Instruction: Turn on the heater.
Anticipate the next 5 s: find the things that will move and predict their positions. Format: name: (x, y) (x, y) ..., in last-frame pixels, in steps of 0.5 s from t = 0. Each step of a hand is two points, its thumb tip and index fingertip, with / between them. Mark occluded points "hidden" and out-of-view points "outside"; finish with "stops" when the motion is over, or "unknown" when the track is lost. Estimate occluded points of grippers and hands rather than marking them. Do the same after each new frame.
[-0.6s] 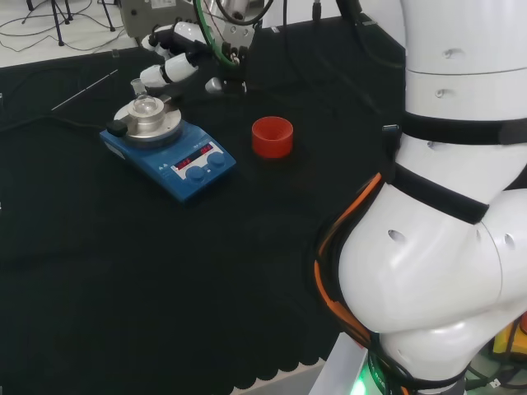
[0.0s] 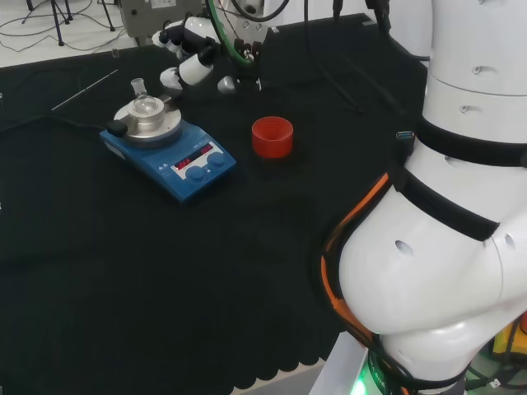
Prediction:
white and black robot hand: (166, 81)/(156, 41) (183, 98)/(169, 66) (201, 115)/(182, 91) (215, 130)/(191, 111) (223, 142)/(191, 124) (228, 154)/(191, 136) (234, 163)/(199, 149) (236, 170)/(201, 156) (241, 170)/(207, 158) (233, 169)/(198, 158) (230, 174)/(195, 163)

